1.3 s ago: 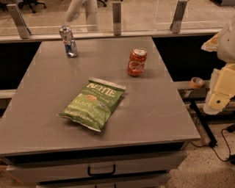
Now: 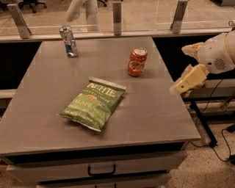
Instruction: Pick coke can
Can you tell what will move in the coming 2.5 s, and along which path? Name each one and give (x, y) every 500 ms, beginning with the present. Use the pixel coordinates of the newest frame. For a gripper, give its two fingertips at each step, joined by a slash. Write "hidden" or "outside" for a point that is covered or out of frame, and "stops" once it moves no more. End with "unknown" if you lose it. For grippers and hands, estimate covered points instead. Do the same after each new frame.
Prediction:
red coke can: (137, 62) (137, 62) (137, 62) (136, 63) (136, 58) (137, 53)
robot gripper: (172, 91)/(183, 49) (156, 80)/(168, 44) (144, 73)/(156, 40) (134, 70)/(142, 47) (130, 63)/(138, 44) (130, 58)/(139, 39)

